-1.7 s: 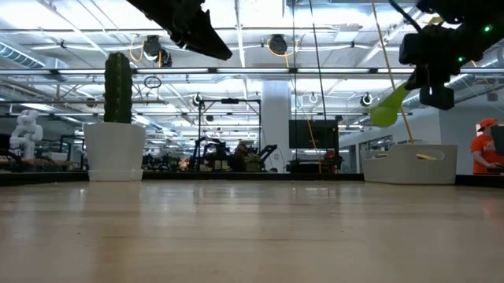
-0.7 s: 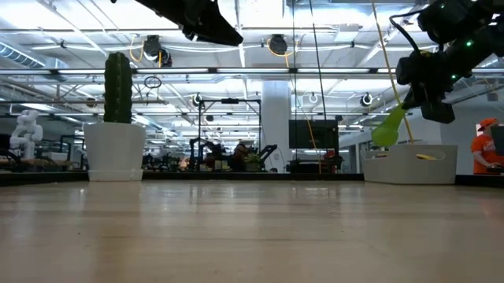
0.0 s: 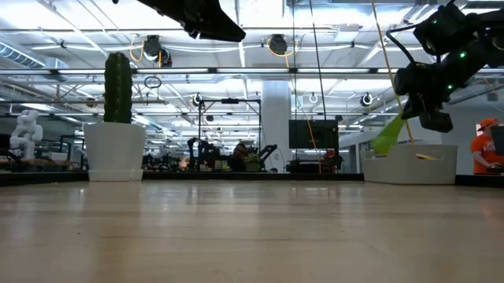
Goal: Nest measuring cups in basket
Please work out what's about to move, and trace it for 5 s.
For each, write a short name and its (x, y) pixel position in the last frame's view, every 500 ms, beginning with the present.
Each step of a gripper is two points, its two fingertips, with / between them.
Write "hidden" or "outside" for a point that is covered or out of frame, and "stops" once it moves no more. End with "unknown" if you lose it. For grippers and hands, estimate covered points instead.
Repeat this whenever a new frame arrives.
green measuring cup: (387, 137) (389, 137) (392, 139) (396, 147) (399, 154) (399, 154) (399, 154) (399, 154) (399, 154) (399, 154) (392, 153)
robot's left gripper: (242, 39)/(245, 37) (242, 39)/(245, 37) (242, 39)/(245, 37) (240, 44)/(243, 42) (246, 34)/(248, 29) (243, 42)/(246, 38) (243, 46)/(245, 41) (246, 40)/(247, 34) (248, 32)/(249, 27) (249, 29)/(249, 23) (251, 24)/(251, 18)
robot's right gripper: (403, 115)/(403, 115) (402, 114)/(402, 114) (408, 121)/(407, 117) (418, 122)/(416, 113) (431, 124)/(432, 111) (401, 114)/(405, 106) (397, 134)/(407, 128) (404, 139)/(417, 133) (406, 150)/(418, 143) (407, 154)/(420, 145) (401, 166)/(415, 159)

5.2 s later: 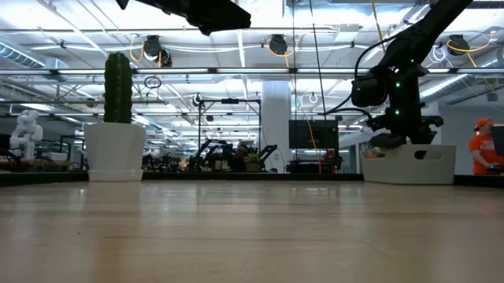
green measuring cup: (387, 153) (383, 152) (381, 152) (381, 152) (379, 152) stops
robot's left gripper: (250, 25)/(250, 19) (250, 24)/(250, 20) (251, 24)/(250, 19) (252, 21)/(252, 15) (251, 23)/(251, 18) (251, 23)/(251, 19) (254, 12)/(254, 5) (251, 15)/(250, 8) (238, 16)/(238, 10) (164, 33)/(158, 17) (10, 86)/outside
robot's right gripper: (405, 168)/(419, 161) (402, 168)/(416, 161) (389, 155)/(403, 149) (372, 147)/(379, 145) (372, 156)/(373, 156) (365, 144)/(366, 143) (364, 117)/(369, 116) (354, 110)/(358, 110) (346, 108)/(346, 113) (344, 92)/(342, 99) (339, 81)/(337, 89)

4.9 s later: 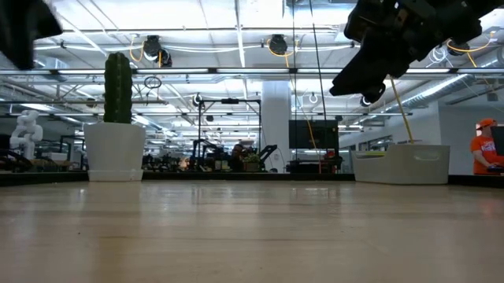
dark blue measuring cup: hidden hidden hidden hidden hidden (127, 162) (202, 90) (239, 72) (279, 81) (298, 89) (305, 93)
robot's left gripper: (30, 67)/(1, 46) outside outside outside outside (65, 147)/(65, 147) (175, 67)/(175, 67) (204, 46)/(204, 46) (247, 50)/(247, 50) (275, 62)/(275, 62) (277, 59)/(277, 59)
robot's right gripper: (337, 81)/(335, 89) (349, 74)/(344, 83) (349, 75)/(344, 82) (348, 75)/(343, 82) (348, 75)/(343, 82) (338, 80)/(335, 85) (324, 86)/(324, 91) (288, 63)/(290, 67) (285, 49)/(287, 51) (316, 54)/(316, 57) (308, 58)/(310, 58)

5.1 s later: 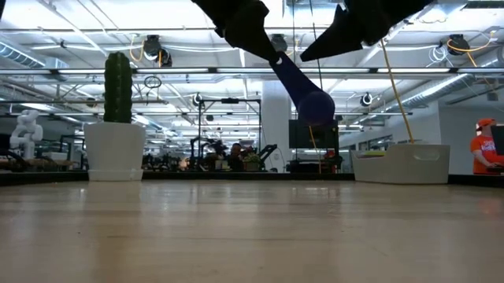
dark blue measuring cup: (305, 93) (304, 92) (310, 86) (318, 60) (325, 36) (327, 23) (328, 2) hidden hidden hidden hidden
robot's left gripper: (277, 59)/(277, 59) (277, 58)/(277, 58) (282, 51)/(282, 51) (277, 32)/(281, 34) (253, 57)/(259, 59) (269, 67)/(272, 65) (279, 41)/(282, 34) outside outside outside (317, 5)/outside
robot's right gripper: (304, 58)/(307, 58) (299, 66)/(302, 66) (291, 85)/(292, 85) (295, 62)/(295, 62) (303, 33)/(303, 33) outside outside outside outside outside outside

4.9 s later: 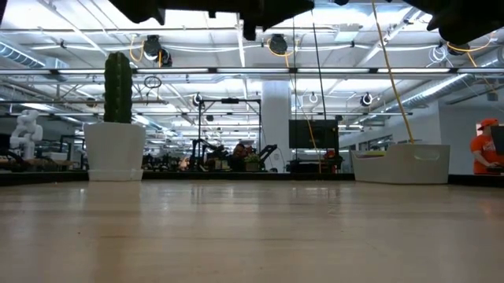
dark blue measuring cup: hidden hidden hidden hidden (260, 25) (258, 46) (260, 46) (261, 44) (261, 43) (262, 42) (295, 45)
robot's left gripper: (313, 7)/outside (324, 3)/outside outside (303, 3)/(303, 2) (239, 55)/(239, 55) (234, 75)/(234, 75) (236, 75)/(236, 75) (237, 73)/(237, 73) (237, 73)/(237, 73) (238, 70)/(239, 72) (219, 90)/(223, 96)
robot's right gripper: outside outside outside outside (303, 18)/(306, 21) (298, 22)/(302, 19) (291, 21)/(294, 19) (291, 26)/(293, 25) (291, 29)/(293, 27) (292, 27)/(292, 27) (313, 26)/(313, 26)

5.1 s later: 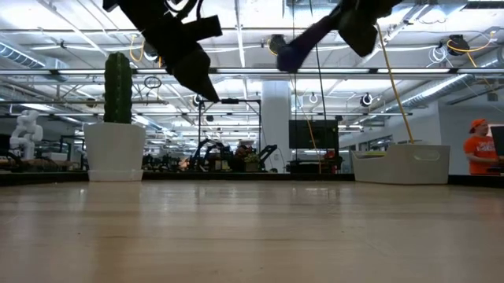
dark blue measuring cup: (303, 46) (343, 75) (376, 103) (382, 112) (381, 125) (381, 135) (382, 141) stops
robot's left gripper: (215, 94)/(219, 100) (211, 98)/(215, 104) (216, 96)/(219, 102) (234, 85)/(237, 90) (243, 76)/(247, 81) (247, 67)/(252, 72) stops
robot's right gripper: (324, 28)/(324, 28) (357, 60)/(357, 60) (391, 87)/(391, 87) (396, 96)/(396, 96) (392, 111)/(392, 110) (392, 117)/(392, 116) (393, 122)/(393, 115) (392, 110)/(393, 104) (361, 81)/(366, 81) (380, 117)/(383, 113) (379, 140)/(386, 131)

